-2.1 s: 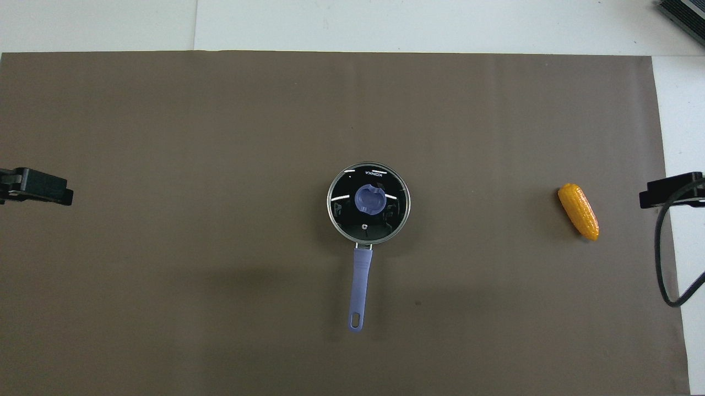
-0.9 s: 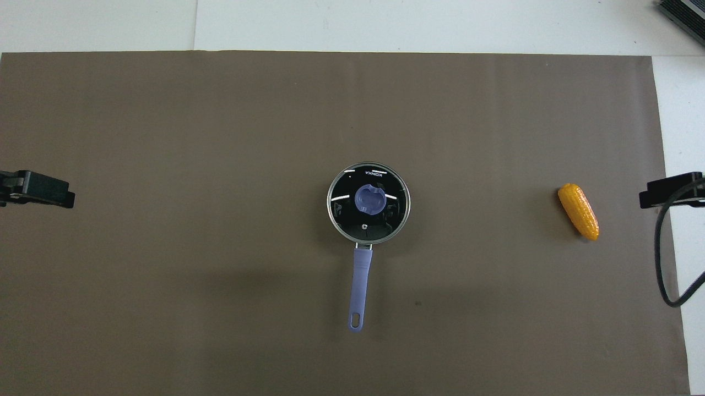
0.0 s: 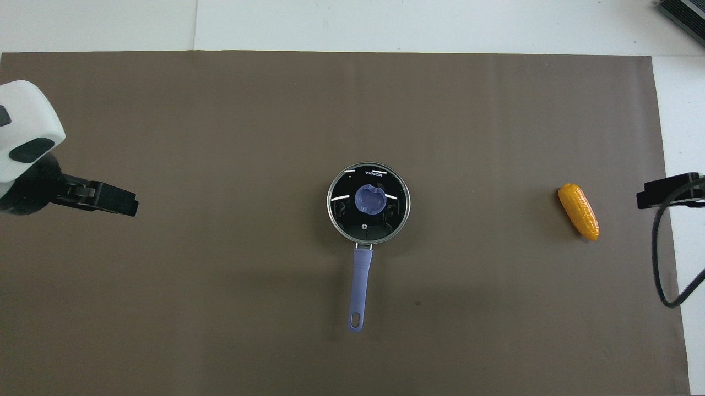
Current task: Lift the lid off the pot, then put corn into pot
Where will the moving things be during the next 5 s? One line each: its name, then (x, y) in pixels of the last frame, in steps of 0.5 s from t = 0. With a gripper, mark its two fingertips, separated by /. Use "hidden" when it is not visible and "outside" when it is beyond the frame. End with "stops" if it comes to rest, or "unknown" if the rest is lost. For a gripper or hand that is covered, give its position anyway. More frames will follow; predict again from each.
yellow corn cob: (578, 211) (578, 211) (578, 211) (578, 211) (578, 211) (578, 211) (578, 211) (578, 211) (578, 211) (579, 209) (589, 199)
robot's left gripper: (147, 208)/(89, 198) (150, 204)/(93, 194) (182, 213)/(127, 200) (228, 217)/(178, 204) (297, 217)/(250, 210) (367, 215)/(320, 215) (393, 206)/(349, 210) (392, 199)/(351, 203) (392, 199)/(354, 203) (391, 198)/(355, 203) (385, 198)/(358, 203)
robot's right gripper: outside/(643, 201) (703, 207)/(639, 205) (660, 194)/(604, 195) (635, 181)/(590, 192) (618, 180)/(582, 197) (592, 186)/(560, 204) (595, 197)/(565, 216) (597, 199)/(571, 216) (587, 198)/(564, 214) (581, 200)/(569, 208) (597, 187)/(582, 193)

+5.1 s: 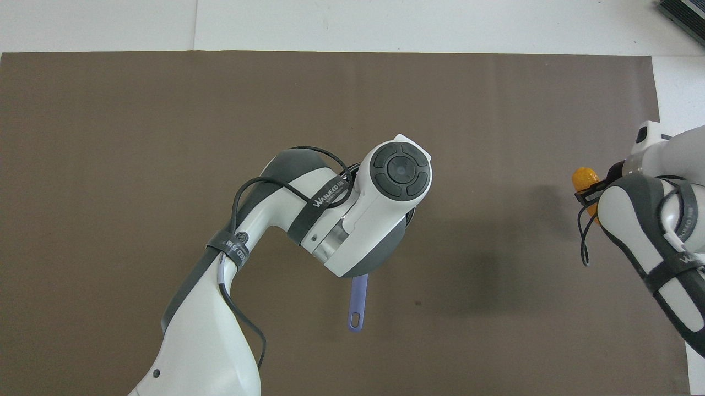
glass lid with blue knob: (372, 201) (376, 199) (342, 192) (287, 185) (221, 185) (188, 200) (185, 212) stops
yellow corn cob: (592, 197) (585, 181) (564, 179) (532, 177) (473, 178) (406, 185) (372, 196) (369, 201) stops
robot's left gripper: (385, 198)/(358, 202) (386, 195)/(358, 200) (364, 189)/(335, 195) (285, 176)/(254, 180) (221, 176)/(191, 177) (192, 201)/(165, 200) (195, 210)/(159, 208) (186, 190)/(142, 187) (163, 170)/(112, 170) (97, 171)/(41, 173) (75, 178)/(12, 178)
robot's right gripper: (600, 184)/(584, 190) (585, 174)/(568, 178) (572, 171)/(554, 174) (533, 170)/(515, 171) (465, 166)/(446, 163) (403, 171)/(385, 167) (378, 183)/(361, 180) (379, 195)/(363, 192) (378, 196)/(362, 194) (390, 196)/(350, 190) (401, 180)/(359, 171)

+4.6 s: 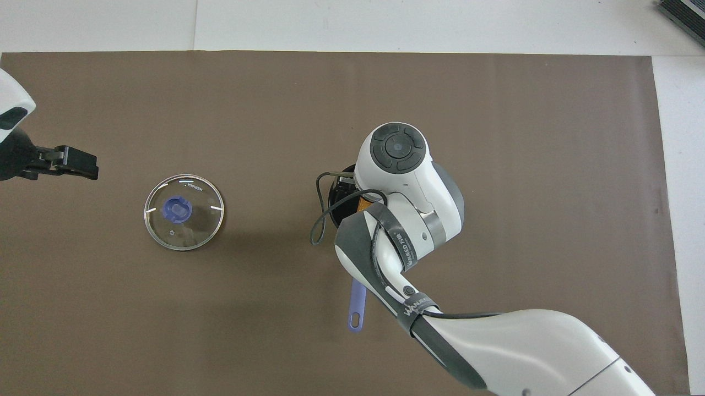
robot's left gripper: (91, 172)/(34, 173) (71, 181)/(8, 181) (72, 188)/(9, 189) stops
robot's right gripper: (389, 196)/(350, 189) (416, 172)/(374, 161) (506, 152)/(460, 140) (573, 170)/(520, 162) (592, 175)/(540, 163) (628, 174)/(573, 164) (663, 197)/(601, 189) (680, 201)/(618, 194) (693, 200)/(631, 194) (699, 202)/(636, 195) outside/(646, 191)

